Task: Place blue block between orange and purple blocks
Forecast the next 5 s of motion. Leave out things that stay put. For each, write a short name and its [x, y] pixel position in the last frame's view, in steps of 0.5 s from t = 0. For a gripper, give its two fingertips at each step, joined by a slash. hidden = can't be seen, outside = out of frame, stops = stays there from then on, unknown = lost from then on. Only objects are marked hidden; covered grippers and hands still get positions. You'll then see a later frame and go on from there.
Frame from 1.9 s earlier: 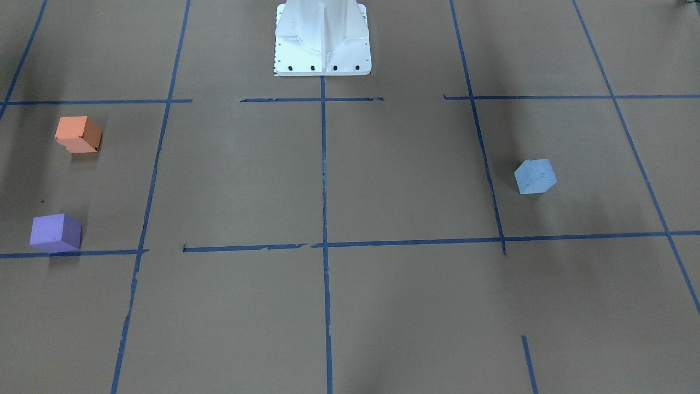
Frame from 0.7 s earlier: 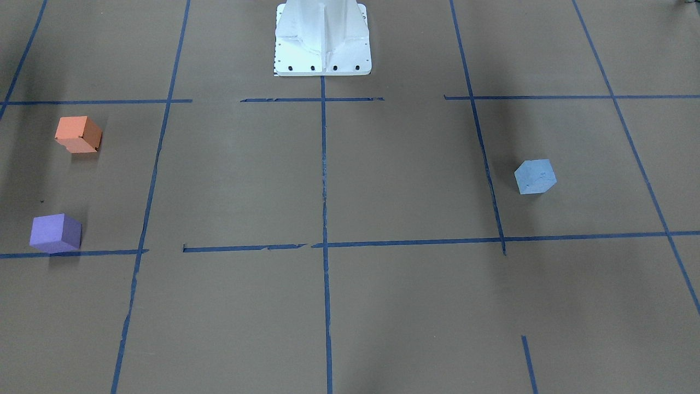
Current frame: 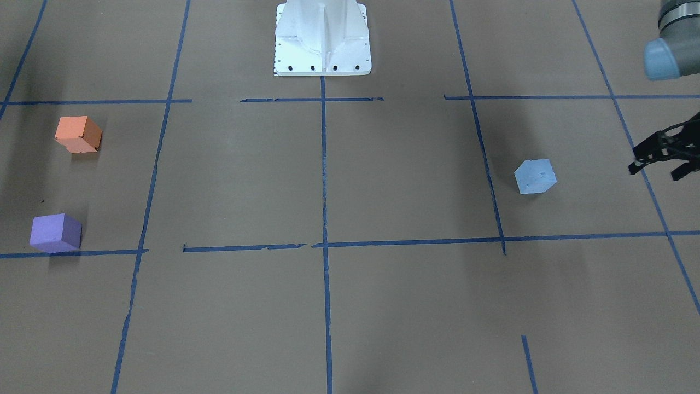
light blue block: [535, 176] [535, 176] [535, 176] [533, 176] [516, 176] [468, 175] [370, 173] [335, 172] stops
robot's left gripper: [656, 178]/[618, 174] [578, 179]/[544, 180] [554, 179]/[520, 179] [541, 179]/[513, 179] [537, 178]/[516, 178] [467, 176]/[443, 174] [370, 177]/[346, 176] [336, 174]/[311, 174] [344, 173]/[307, 175] [379, 162]/[338, 163] [517, 172]/[471, 168]

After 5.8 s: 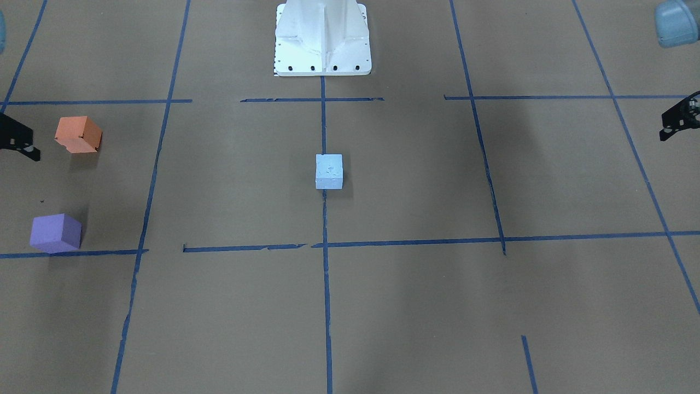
light blue block: [329, 172] [329, 172] [329, 172] [329, 172] [329, 172] [329, 172] [329, 172] [329, 172] [283, 175] [225, 179] [172, 183]
robot's left gripper: outside/[661, 139] outside/[693, 113] outside/[693, 106] stops
robot's right gripper: [39, 157]/outside [189, 156]/[144, 164] [293, 149]/[250, 151] [340, 164]/[299, 162] [347, 170]/[308, 168] [343, 170]/[306, 168] [337, 170]/[302, 169] [340, 177]/[312, 177] [331, 176]/[308, 176] [270, 179]/[243, 179] [153, 185]/[123, 186]

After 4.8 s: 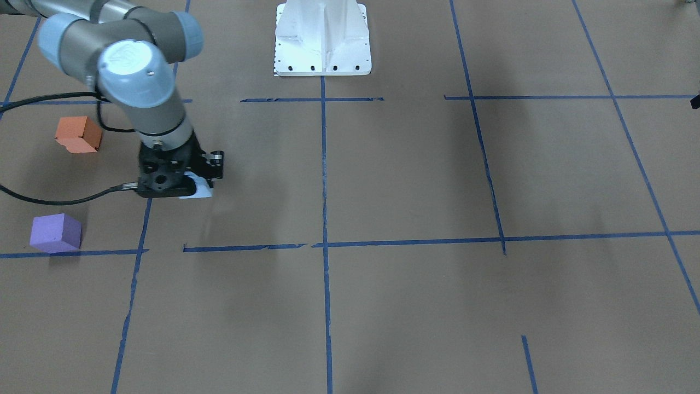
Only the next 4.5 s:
light blue block: [195, 182] [148, 184] [101, 186] [60, 188] [63, 184] stops
robot's right gripper: [210, 184]/[181, 185] [111, 183]/[81, 185] [80, 179]/[52, 180] [79, 194]/[54, 195] [80, 190]/[55, 191] [86, 186]/[60, 187] [85, 175]/[46, 179] outside outside outside

